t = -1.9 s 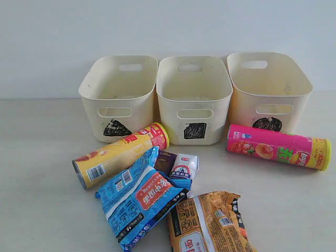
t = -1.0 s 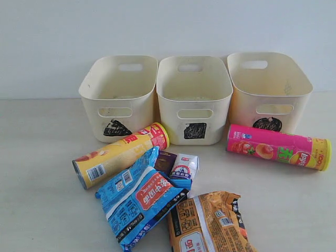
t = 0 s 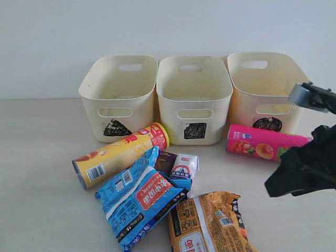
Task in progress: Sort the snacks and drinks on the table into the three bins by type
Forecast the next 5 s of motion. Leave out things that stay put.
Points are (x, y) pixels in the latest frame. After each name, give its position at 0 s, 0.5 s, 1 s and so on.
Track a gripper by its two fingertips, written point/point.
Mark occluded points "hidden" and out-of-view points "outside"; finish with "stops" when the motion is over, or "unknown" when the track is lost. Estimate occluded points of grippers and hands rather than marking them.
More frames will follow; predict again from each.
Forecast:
orange snack bag: (211, 230) (211, 230) (202, 232) (212, 229) (223, 226) (235, 184) (249, 116) (261, 55) (268, 37) (272, 49) (269, 81)
robot's right gripper: (268, 193)/(286, 191) (236, 212)/(273, 216) (191, 244)/(228, 245) outside outside (253, 216)/(264, 215) (264, 132)/(275, 135) (263, 49)/(275, 52) (272, 29)/(285, 31) (273, 47)/(286, 48) (269, 52)/(288, 53)

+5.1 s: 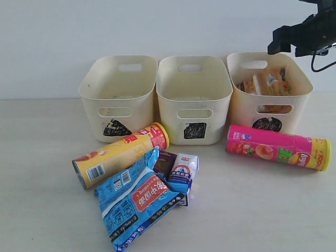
orange snack bag: (267, 90) (268, 98) stops
robot's right gripper: (266, 51)/(291, 53) (273, 41)/(290, 42) (282, 44)/(282, 44) (256, 79)/(256, 79) (217, 139)/(217, 139) (183, 182)/(183, 182) (174, 207)/(174, 207) (173, 224)/(148, 189) (170, 249)/(127, 203) (159, 230)/(120, 183) (147, 227)/(119, 194)

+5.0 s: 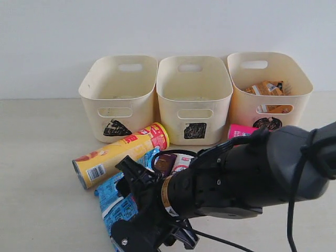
blue snack bag: (136, 200) (136, 200) (130, 200) (125, 197) (119, 173) (149, 117) (212, 64) (244, 47) (266, 36) (253, 75) (253, 75)
robot's right gripper: (147, 227)/(119, 194) (149, 223)/(122, 193) (149, 209)/(125, 178) (137, 206)/(125, 192) (136, 179)/(124, 162) (157, 123)/(159, 102) (230, 52)/(242, 39) (260, 37)/(275, 30) (255, 43)/(269, 41) (246, 57)/(274, 51) (262, 54)/(290, 42)

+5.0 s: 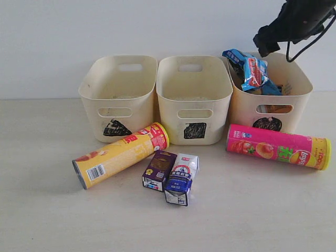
blue and white milk carton: (182, 178) (182, 178) (182, 178) (182, 178) (182, 178) (182, 178) (192, 180) (194, 179) (204, 169) (208, 123) (204, 94)
robot's right gripper: (262, 54)/(290, 42) (279, 59)/(280, 59) (218, 110)/(218, 110) (175, 153)/(175, 153) (152, 161)/(192, 156) (162, 182)/(198, 175) (178, 183)/(211, 171) (182, 186)/(202, 178) (193, 181)/(211, 171) (183, 122)/(203, 111) (180, 65)/(201, 59)

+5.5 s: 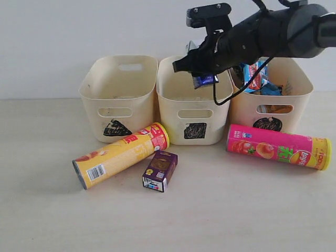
blue and white milk carton: (201, 66) (188, 99) (184, 99) (184, 99) hidden (184, 99) (184, 99) hidden hidden hidden hidden
purple drink carton: (160, 171) (160, 171) (160, 171) (160, 171) (160, 171) (160, 171) (160, 171) (161, 170) (169, 169) stops
robot's right gripper: (189, 68)/(206, 64) (177, 74)/(202, 68) (207, 69)/(212, 67) (220, 92)/(220, 92) (174, 125)/(174, 125) (140, 163)/(180, 149) (135, 172)/(174, 164) (142, 178)/(180, 170) (159, 182)/(191, 172) (153, 173)/(183, 164) (158, 176)/(177, 170)

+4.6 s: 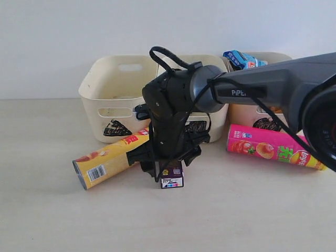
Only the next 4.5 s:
purple drink carton: (171, 169) (169, 169) (185, 163) (196, 92) (206, 61) (207, 57) (198, 83) (195, 103) stops
robot's right gripper: (153, 174)/(184, 165) (158, 176)/(177, 171) (174, 171)/(194, 161) (176, 92)/(196, 83) (197, 48)/(217, 44) (194, 57)/(211, 55) (187, 74)/(210, 70) (199, 71)/(219, 66) (273, 71)/(273, 71) outside

